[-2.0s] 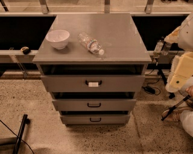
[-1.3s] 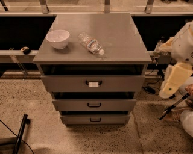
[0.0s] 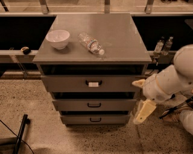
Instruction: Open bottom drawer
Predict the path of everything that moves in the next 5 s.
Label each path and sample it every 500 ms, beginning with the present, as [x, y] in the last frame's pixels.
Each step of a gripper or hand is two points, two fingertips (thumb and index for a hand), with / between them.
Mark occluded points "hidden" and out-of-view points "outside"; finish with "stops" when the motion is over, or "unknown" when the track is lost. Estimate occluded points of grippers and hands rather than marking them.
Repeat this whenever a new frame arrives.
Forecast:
black reacher grabber tool: [178, 106] [181, 108] [182, 110] hidden [180, 107] [182, 107] [181, 108] [179, 108] [175, 103] [181, 106] [183, 107]
robot gripper with tan fingers: [132, 83]/[136, 123] [123, 93]/[126, 131] [119, 96]/[124, 134] [118, 102]/[120, 139] [115, 108]/[115, 142] [113, 108]/[113, 141] [109, 108]/[110, 137] [108, 110]/[109, 138] [108, 112]/[110, 139] [109, 115]/[113, 141] [109, 116]/[113, 141]
human hand: [192, 92]/[192, 99] outside outside outside outside outside [188, 94]/[191, 99] [185, 101]/[190, 105] [182, 98]/[188, 101] [185, 101]/[189, 104] [187, 101]/[191, 105]

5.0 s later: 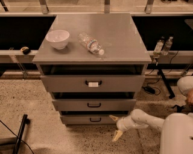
gray drawer with black handle: [95, 118] [95, 118] [95, 118] [95, 118] [95, 118] [95, 118] [95, 119] [95, 121] [95, 123] [95, 126] [95, 127]
black reacher grabber tool: [183, 107] [183, 108] [182, 106] [180, 105] [180, 105] [180, 106] [187, 112] [188, 118] [188, 116] stops
robot gripper with tan fingers: [109, 116]/[113, 141] [111, 114]/[114, 138] [112, 113]/[115, 136] [113, 112]/[115, 135] [113, 111]/[115, 134] [111, 113]/[113, 130] [110, 114]/[112, 129] [111, 118]/[112, 132] [111, 123]/[114, 138] [112, 128]/[116, 144] [114, 130]/[119, 149]

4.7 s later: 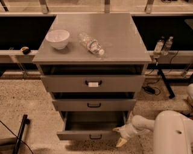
gray drawer with black handle: [95, 126] [95, 128] [95, 128] [95, 128] [95, 128] [95, 128] [95, 128] [95, 129] [95, 130] [95, 132] [95, 133]
robot gripper with tan fingers: [113, 130]/[117, 146] [115, 130]/[119, 150] [116, 126]/[119, 147] [114, 124]/[116, 135] [111, 124]/[112, 129] [108, 125]/[108, 127] [106, 128]/[107, 129] [108, 131]/[108, 133] [109, 135]/[110, 137] [110, 139]/[111, 140] [112, 141]/[113, 143]

